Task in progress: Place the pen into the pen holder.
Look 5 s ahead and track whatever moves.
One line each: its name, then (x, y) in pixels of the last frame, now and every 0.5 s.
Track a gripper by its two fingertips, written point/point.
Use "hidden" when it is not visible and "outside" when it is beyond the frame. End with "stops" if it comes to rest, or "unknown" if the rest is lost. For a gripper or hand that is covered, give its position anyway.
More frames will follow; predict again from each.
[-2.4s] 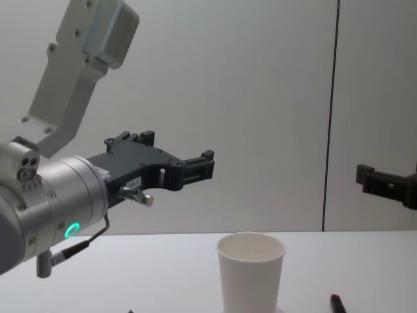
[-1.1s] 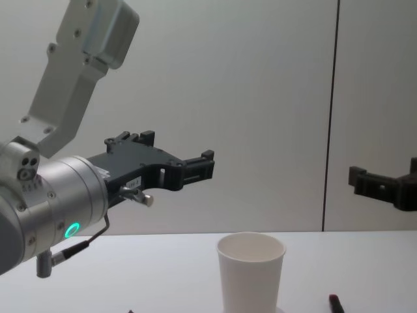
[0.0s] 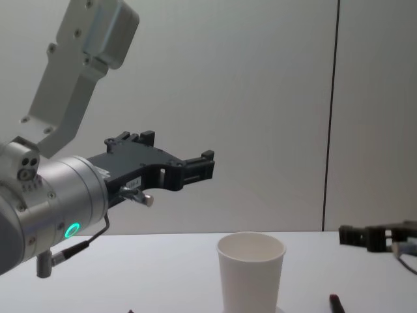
black marker with red ends: (339, 309) (339, 309) (339, 309) (339, 309) (339, 309) (339, 309) (331, 309) (330, 309) (337, 297) (331, 256) (317, 204)
right gripper: (343, 231)/(405, 226) (334, 264)/(395, 259) (326, 291)/(384, 284) (317, 306)/(374, 301) (309, 312)/(362, 311) outside outside outside (324, 282)/(339, 280) (316, 241)/(331, 237) (303, 186)/(317, 183)

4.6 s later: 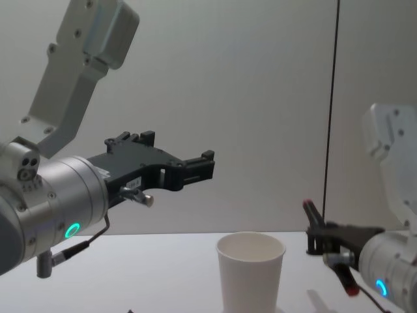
black marker with red ends: (329, 246) (314, 193) (291, 151) (270, 153) (263, 175) (253, 188) (247, 195) (239, 236) (238, 254) (248, 257) (244, 256)
right gripper: (314, 231)/(329, 227) (300, 175)/(314, 171) (276, 134)/(291, 128) (254, 136)/(269, 130) (246, 157)/(260, 151) (236, 171)/(250, 165) (229, 178)/(243, 171) (221, 183)/(239, 175) (210, 189)/(245, 174) (205, 190)/(248, 173) (208, 182)/(253, 164)

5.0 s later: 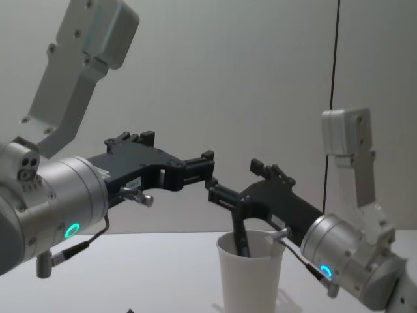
left gripper: (149, 134)/(209, 154) (149, 134)/(209, 154) (149, 134)/(209, 154) (149, 134)/(209, 154) (149, 135)/(209, 154) (146, 143)/(206, 160) (131, 178)/(192, 186) (122, 222)/(182, 226) (116, 271)/(175, 276) (112, 301)/(171, 306) outside
right gripper: (208, 182)/(253, 164) (236, 153)/(284, 146) (275, 141)/(326, 140) (307, 151)/(362, 151) (333, 166)/(390, 167) (342, 173)/(401, 174) (345, 175)/(403, 175) stops

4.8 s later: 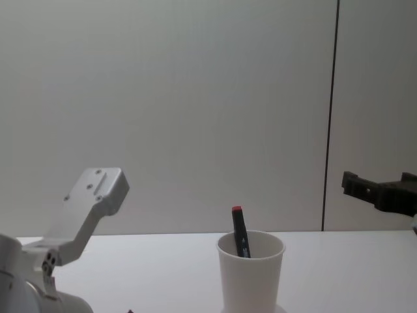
black retractable pen: (130, 312) (130, 312) (136, 312) (144, 312) (150, 312) (145, 312) (127, 290) (117, 246) (132, 193) (172, 151) (214, 120)
left gripper: outside outside outside outside outside outside outside (111, 252)/(120, 257) (125, 200)/(133, 205) (161, 158)/(170, 164) (198, 131)/(208, 137)

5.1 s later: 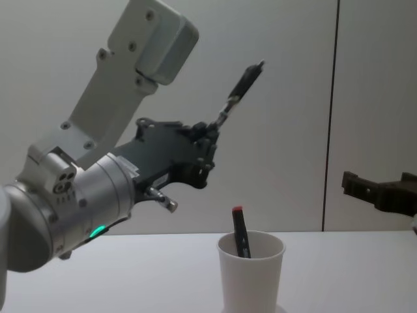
black retractable pen: (223, 115) (267, 96) (306, 82) (325, 78) (331, 78) stops
left gripper: (206, 126)/(216, 132) (242, 112)/(253, 119) (274, 103)/(285, 112) (291, 99)/(301, 110) (296, 98)/(306, 110) stops
right gripper: (346, 175)/(405, 176) (346, 175)/(405, 176) (345, 175)/(403, 176) (340, 165)/(396, 166) (344, 149)/(398, 151) (356, 125)/(404, 133) (367, 94)/(407, 111) (379, 63)/(410, 90) (364, 40)/(395, 74) (350, 30)/(378, 66) (347, 31)/(365, 55)

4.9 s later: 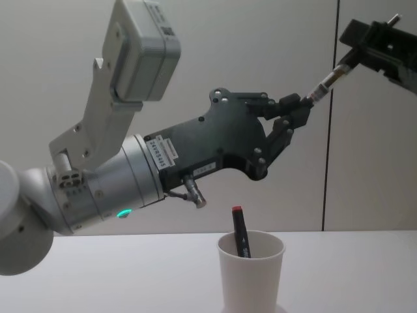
black retractable pen: (333, 78) (332, 76) (332, 74) (333, 70) (347, 70) (366, 75) (371, 102) (367, 129) (350, 139) (332, 143) (315, 151)
left gripper: (298, 98)/(308, 110) (298, 96)/(310, 112) (296, 92)/(314, 116) (287, 82)/(327, 130) (284, 78)/(329, 135) stops
right gripper: (346, 30)/(366, 57) (350, 33)/(363, 51) (353, 34)/(362, 45) (354, 29)/(362, 41) (368, 32)/(375, 42) (385, 38)/(391, 48) (388, 67)/(395, 76) (379, 99)/(388, 105) (360, 110)/(370, 115) (340, 116)/(350, 119) (320, 125)/(331, 127)

